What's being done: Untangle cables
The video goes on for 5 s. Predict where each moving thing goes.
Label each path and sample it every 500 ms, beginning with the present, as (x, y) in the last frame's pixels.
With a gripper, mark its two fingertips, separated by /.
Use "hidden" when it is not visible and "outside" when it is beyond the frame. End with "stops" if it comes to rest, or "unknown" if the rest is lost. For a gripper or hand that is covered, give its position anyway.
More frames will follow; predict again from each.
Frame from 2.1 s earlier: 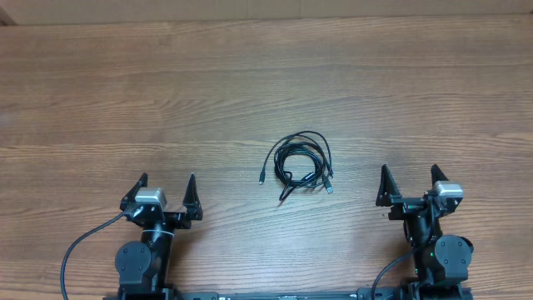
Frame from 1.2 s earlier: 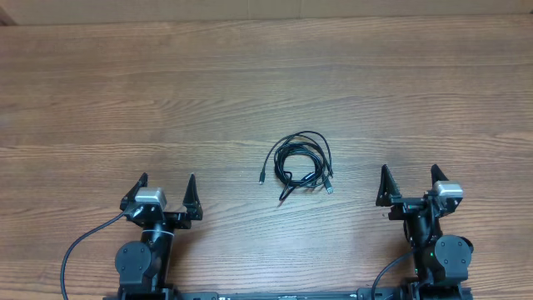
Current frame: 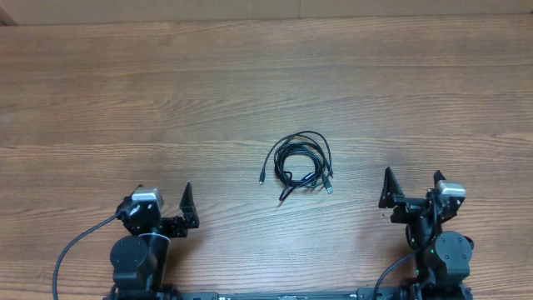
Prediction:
black cable with silver plugs: (300, 163) (300, 163) (300, 163) (300, 163) (300, 162) (298, 162) (297, 161) (297, 160) (301, 160) (303, 160) (296, 152)
black USB cable: (297, 162) (297, 162) (297, 162) (297, 162) (296, 161) (296, 160) (295, 158) (295, 157) (299, 157) (302, 156) (297, 151)
robot's left gripper: (144, 187)/(188, 185) (140, 172)/(186, 169) (151, 185)/(194, 180) (159, 155)/(199, 146) (187, 164)/(228, 161) (186, 162)/(227, 158) (186, 159)/(228, 154) (214, 144)/(238, 140) (258, 148)/(286, 147) (280, 160)/(296, 159) (264, 141)/(264, 141)
robot's right gripper: (391, 171)/(435, 174) (394, 166)/(437, 171) (388, 155)/(433, 161) (358, 128)/(395, 129) (327, 150)/(365, 145) (317, 157)/(353, 156) (327, 162)/(330, 162) (305, 133)/(305, 133) (327, 144)/(327, 144) (334, 147)/(334, 147) (341, 149)/(341, 149)

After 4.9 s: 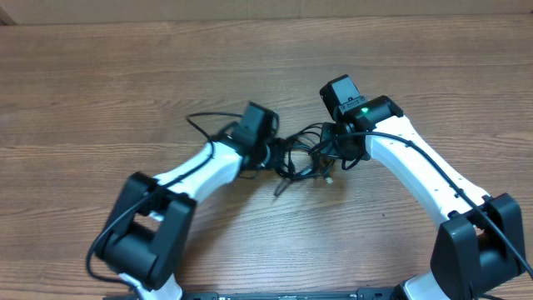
black cable with silver plugs: (301, 158) (273, 125) (270, 135) (270, 143) (274, 146) (306, 142) (295, 153) (266, 169) (266, 169) (268, 167) (276, 154)
black USB cable: (302, 156) (277, 130) (272, 138) (272, 145) (276, 148) (302, 143) (293, 156) (270, 177) (270, 177) (271, 174) (280, 160)
black cable with large plug: (306, 161) (288, 140) (284, 150) (282, 158) (285, 163) (318, 159) (312, 167) (287, 180) (288, 180) (291, 178) (302, 168)
robot's left gripper: (275, 153)/(276, 153) (241, 114)/(241, 114) (236, 112)/(236, 112) (259, 122)/(259, 122) (270, 127)/(270, 127) (200, 119)/(200, 119) (202, 119)/(202, 119) (224, 122)/(240, 123) (250, 141)/(257, 144) (245, 162)/(245, 162) (268, 115)/(268, 115)
robot's right gripper: (338, 151)/(338, 151) (355, 147)/(355, 147) (314, 130)/(330, 134) (283, 130)/(284, 130) (290, 122)/(291, 122) (354, 137)/(354, 137) (298, 150)/(310, 148) (330, 135)/(365, 136) (338, 130)/(371, 137) (337, 130)/(371, 137) (311, 128)/(346, 132)

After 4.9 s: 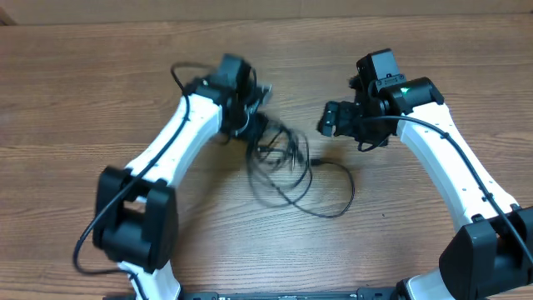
black cable with silver plugs: (275, 157) (283, 143) (285, 143) (273, 139) (274, 134) (276, 128) (283, 128) (306, 125) (322, 121) stops
black USB cable: (278, 163) (285, 149) (285, 147) (275, 144) (276, 139) (275, 135) (282, 135) (302, 131) (316, 127) stops
black cable with large plug: (301, 171) (304, 158) (301, 156) (288, 154) (289, 150) (290, 144) (293, 142) (314, 133) (332, 123) stops
robot's left gripper: (260, 132)/(260, 132) (281, 107)/(281, 107) (272, 116)/(272, 116) (262, 108)/(262, 108) (271, 106)/(271, 106) (274, 109)/(274, 109) (286, 101)/(286, 101) (198, 103)/(198, 103) (180, 98)/(181, 98) (231, 93)/(255, 97) (294, 116)/(320, 118)
robot's right gripper: (320, 129)/(357, 135) (297, 118)/(316, 117) (345, 112)/(349, 113) (290, 124)/(307, 122) (282, 104)/(291, 99) (278, 88)/(294, 84) (280, 100)/(284, 100) (340, 108)/(345, 109) (330, 110)/(345, 112) (358, 104)/(385, 107) (381, 107)/(418, 121)

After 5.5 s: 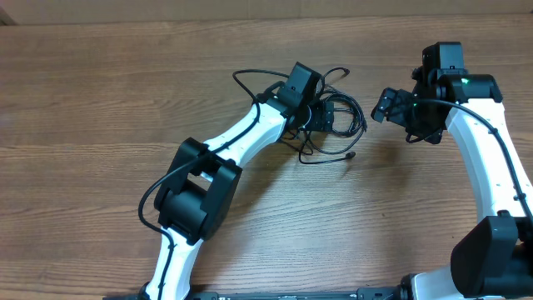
black cable with silver plugs: (321, 123) (313, 132) (293, 137) (276, 142) (271, 147) (271, 148) (272, 148) (238, 136) (216, 132) (220, 135) (233, 139)
black USB cable: (318, 128) (312, 137) (293, 142) (276, 147) (272, 151) (272, 152) (275, 155) (292, 159) (287, 157) (301, 155) (320, 155)
black cable with large plug: (332, 120) (326, 131) (306, 147) (291, 159) (287, 162) (287, 163) (293, 163) (335, 154) (346, 148) (379, 120) (418, 92)
robot's left gripper: (303, 118)/(331, 118) (298, 131)/(299, 131) (263, 121)/(263, 121) (281, 117)/(281, 117) (282, 112)/(282, 112) (289, 114)/(289, 114) (279, 111)/(279, 111) (180, 105)/(180, 105) (123, 104)/(124, 104) (104, 103)/(104, 103) (191, 98)/(192, 98)
robot's right gripper: (375, 116)/(412, 130) (380, 117)/(416, 133) (363, 114)/(399, 125) (309, 106)/(342, 102) (291, 124)/(322, 118) (288, 129)/(306, 127) (313, 136)/(313, 136) (403, 138)/(403, 138) (425, 139)/(425, 139) (496, 42)/(496, 42) outside

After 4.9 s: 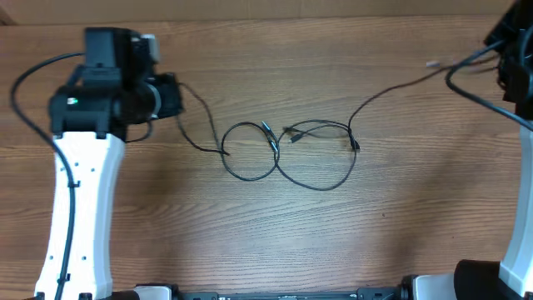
black cable with silver plugs: (228, 139) (252, 141) (263, 142) (263, 142) (263, 142) (263, 142) (264, 142) (266, 142) (268, 145) stops
black USB cable: (317, 153) (340, 152) (368, 161) stops
black cable with large plug: (412, 93) (437, 71) (421, 117) (438, 142) (438, 142) (438, 142) (438, 142) (435, 142) (423, 135) (413, 127) (413, 127)
robot's left gripper: (178, 96)/(178, 96) (210, 103)/(210, 103) (211, 102)/(211, 102) (211, 104)/(211, 104) (211, 104)/(211, 104) (211, 104)/(211, 104) (211, 105)/(211, 105) (223, 116)/(225, 116) (223, 126)/(226, 127) stops
robot's right gripper: outside outside outside outside (426, 78)/(451, 88) (390, 98)/(412, 107) (380, 109)/(398, 118) (380, 122)/(381, 122) (372, 97)/(372, 97) (493, 57)/(496, 60) (391, 91)/(416, 93)

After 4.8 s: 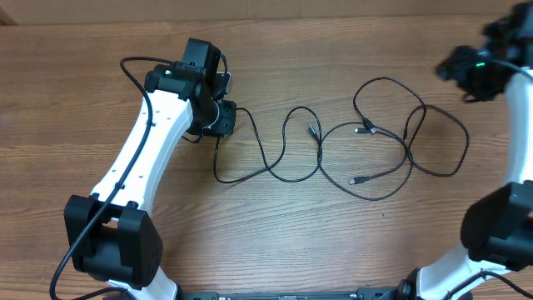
black cable with large plug: (413, 127) (413, 127) (413, 127) (414, 128) (438, 138) (474, 152) (481, 157) (486, 156) stops
robot's left gripper: (222, 129)/(225, 129) (222, 129)/(224, 129) (222, 131)/(224, 131) (222, 131)/(224, 132) (222, 132)/(224, 132) (222, 132)/(224, 132) (223, 130)/(224, 130) (219, 130)/(220, 130) (219, 130)/(219, 130) (219, 130)/(219, 130) (201, 129)/(201, 129)
robot's right gripper: (434, 73)/(457, 84) (363, 107)/(385, 102) (355, 115)/(377, 109) (355, 123)/(370, 119) (407, 108)/(408, 108) (468, 97)/(493, 114) (404, 135)/(434, 152) (389, 166)/(418, 182) (396, 177)/(405, 183) (403, 143)/(403, 143) (439, 75)/(442, 76)

